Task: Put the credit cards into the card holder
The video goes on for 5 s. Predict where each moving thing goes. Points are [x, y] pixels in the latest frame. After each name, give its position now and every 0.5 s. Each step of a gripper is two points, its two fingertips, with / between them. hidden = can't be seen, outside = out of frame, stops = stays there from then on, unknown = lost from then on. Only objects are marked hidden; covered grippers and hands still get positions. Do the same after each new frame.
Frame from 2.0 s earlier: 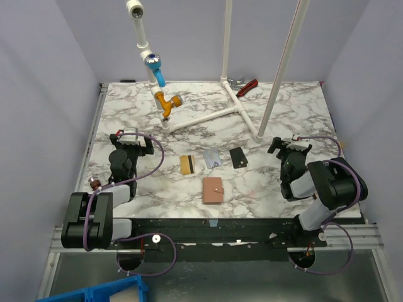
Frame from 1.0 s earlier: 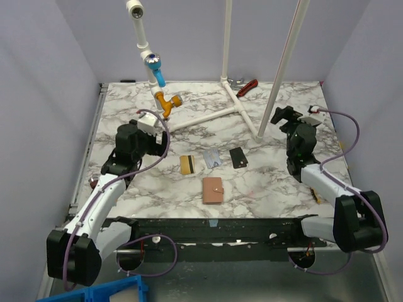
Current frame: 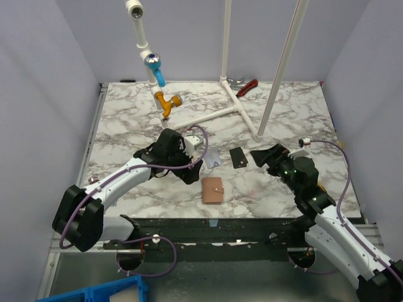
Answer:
robot's left gripper: [185, 165]/[199, 179] [183, 162]/[197, 175] [177, 162]/[192, 172] [181, 171]/[195, 181] [188, 177]/[203, 186] [194, 178]/[209, 186] [195, 179]/[211, 187] [200, 179]/[215, 186] [203, 181]/[215, 186] [199, 179]/[211, 185] [196, 175]/[208, 181]
robot's right gripper: [252, 152]/[265, 159] [216, 179]/[236, 178] [204, 185]/[225, 181] [206, 187]/[222, 183] [217, 186]/[224, 185] [223, 187]/[223, 187] [227, 187]/[227, 187] [227, 187]/[227, 187] [230, 188]/[231, 189] [215, 191]/[233, 188] [215, 193]/[228, 189]

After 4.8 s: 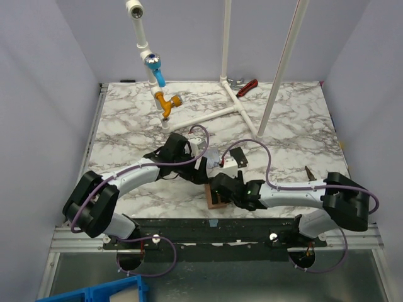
brown leather card holder: [216, 195] [212, 191] [213, 189] [215, 187] [217, 185] [215, 173] [215, 171] [215, 169] [215, 168] [214, 174] [212, 186]
robot's left gripper: [196, 175]/[209, 181] [196, 175]/[208, 181] [196, 180]/[209, 185] [204, 183]/[216, 188] [213, 184]/[215, 184] [213, 172]/[214, 172] [211, 172]/[213, 172] [212, 170]/[213, 170] [213, 168]/[214, 168] [210, 172]/[213, 173] [200, 173]/[213, 178]
robot's right gripper: [213, 193]/[231, 189] [219, 189]/[223, 188] [222, 189]/[222, 189] [223, 188]/[223, 188] [227, 190]/[238, 190] [215, 174]/[229, 173] [217, 173]/[223, 172] [219, 168]/[219, 168] [226, 165]/[226, 165] [237, 169]/[237, 169] [237, 179]/[237, 179]

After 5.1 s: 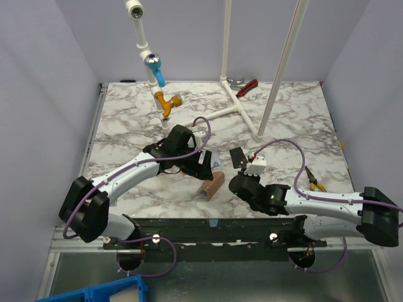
brown leather card holder: [212, 186] [211, 185] [212, 186] [218, 186] [223, 186] [218, 184] [215, 183] [214, 184] stops
robot's left gripper: [200, 172]/[213, 178] [212, 177]/[224, 187] [214, 181]/[215, 182] [229, 177]/[232, 177] [214, 179]/[226, 179] [204, 172]/[216, 179] [189, 163]/[200, 172] [174, 156]/[185, 171] [171, 149]/[178, 165] [177, 147]/[180, 164] [181, 145]/[182, 161]
robot's right gripper: [237, 179]/[237, 179] [236, 176]/[242, 177] [240, 176]/[245, 177] [247, 175]/[252, 176] [245, 177]/[250, 178] [232, 169]/[237, 170] [213, 162]/[218, 162] [210, 176]/[215, 175] [192, 153]/[198, 153] [190, 156]/[196, 156] [192, 164]/[198, 165]

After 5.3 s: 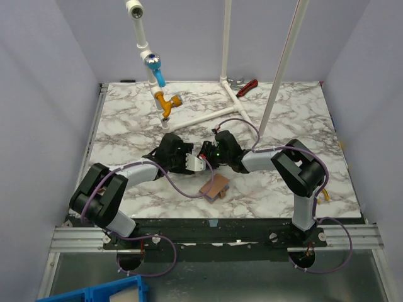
robot's left gripper: [183, 147]/[182, 163] [186, 146]/[184, 162] [187, 147]/[186, 163] [187, 149]/[186, 165] [186, 151]/[186, 166] [182, 138]/[183, 154] [182, 146]/[183, 161] [183, 145]/[182, 161] [183, 151]/[183, 160] [184, 154]/[183, 161] [185, 158]/[184, 162]

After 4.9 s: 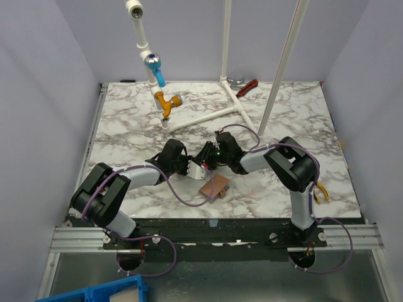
robot's left gripper: [185, 158]/[184, 162] [185, 159]/[184, 162] [180, 139]/[181, 155] [178, 145]/[177, 161] [178, 144]/[177, 160] [181, 147]/[179, 163] [183, 148]/[180, 164] stops
robot's right gripper: [190, 163]/[192, 165] [187, 166]/[188, 166] [188, 166]/[188, 166] [193, 167]/[193, 167] [193, 165]/[195, 167] [196, 165]/[198, 166] [196, 164]/[198, 166] [198, 162]/[201, 165] [195, 161]/[198, 163] [191, 162]/[194, 164] [189, 164]/[191, 165]

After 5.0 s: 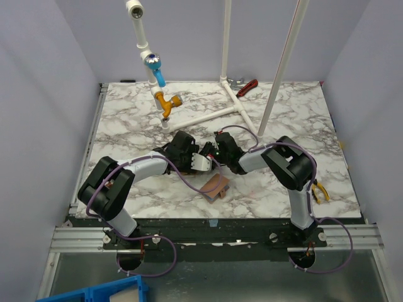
gold card with black stripe: [189, 166] [190, 166] [195, 163] [203, 157] [201, 156] [199, 156] [198, 156] [196, 155] [195, 164] [195, 164] [192, 159]
robot's left gripper: [184, 150]/[183, 164] [185, 147]/[185, 165] [189, 147]/[195, 168] [195, 159]/[203, 173] [196, 161]/[200, 166] [197, 160]/[198, 160] [197, 161]/[197, 161] [196, 161]/[196, 161] [196, 162]/[196, 164] [194, 161]/[195, 163] [194, 155]/[194, 156]
robot's right gripper: [189, 164]/[191, 165] [191, 166]/[191, 166] [200, 161]/[200, 161] [209, 156]/[209, 156] [207, 156]/[207, 156] [204, 154]/[204, 154] [200, 155]/[201, 155] [198, 154]/[198, 154] [196, 162]/[196, 162] [196, 161]/[196, 161] [193, 156]/[193, 156]

